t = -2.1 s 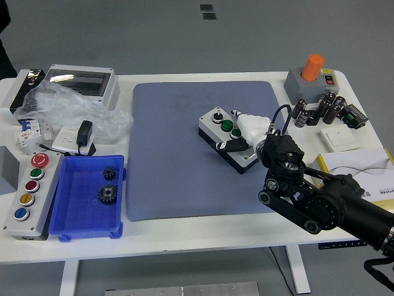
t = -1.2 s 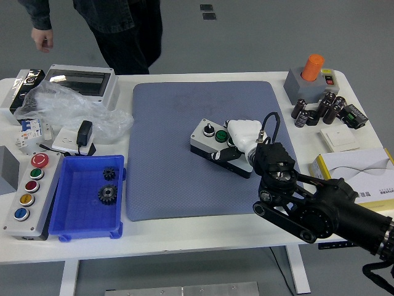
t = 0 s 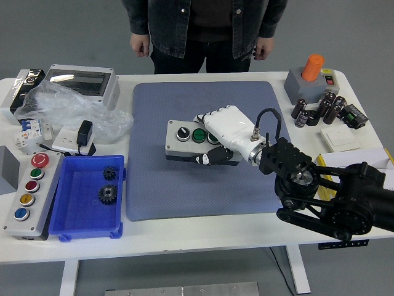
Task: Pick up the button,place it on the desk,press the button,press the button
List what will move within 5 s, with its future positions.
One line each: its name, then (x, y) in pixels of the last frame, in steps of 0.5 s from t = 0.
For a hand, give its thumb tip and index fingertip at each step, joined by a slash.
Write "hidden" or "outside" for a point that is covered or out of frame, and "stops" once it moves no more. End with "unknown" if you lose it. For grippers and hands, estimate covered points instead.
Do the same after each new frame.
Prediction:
grey four-button control box: (203, 142) (207, 150) (210, 158) (215, 158) (218, 157) (220, 156) stops
white five-fingered robot hand: (193, 159)/(195, 120) (197, 167)/(196, 128) (202, 173)/(200, 136) (209, 174)/(204, 138) (211, 172)/(207, 137) (211, 171)/(209, 136) (213, 171)/(211, 136) (214, 171)/(213, 136) (211, 171)/(212, 136) (205, 165)/(206, 128) (199, 154)/(201, 117)
human hand on the left: (147, 54)/(142, 56) (147, 67)/(141, 69) (150, 66)/(145, 67) (149, 64)/(144, 65) (149, 63)/(144, 64) (150, 64)/(144, 65) (150, 65)/(145, 66) (150, 65)/(145, 66) (150, 64)/(144, 66) (149, 63)/(143, 65) (147, 62)/(141, 63)
human hand on the right: (255, 57)/(259, 59) (252, 59)/(255, 62) (250, 61)/(253, 64) (249, 62)/(252, 65) stops

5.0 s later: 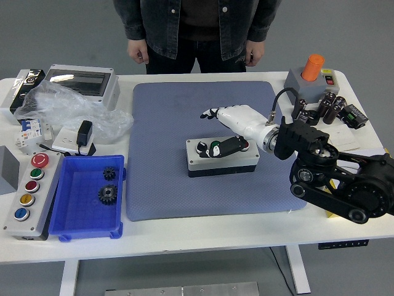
white five-fingered robot hand: (199, 154)/(201, 117) (236, 127)/(244, 81) (260, 151)/(252, 121) (258, 152)/(245, 137) (256, 158)/(249, 140) (252, 155)/(246, 137) (244, 137)/(236, 118) (233, 136)/(238, 100) (236, 123)/(252, 81) (256, 97)/(274, 62) (283, 79)/(293, 54)
human hand on the left: (147, 62)/(141, 63) (154, 26)/(150, 25) outside outside outside outside outside outside outside outside outside
human hand on the right: (246, 63)/(250, 65) (250, 69)/(254, 72) (151, 47)/(157, 46) outside outside outside outside outside outside outside outside

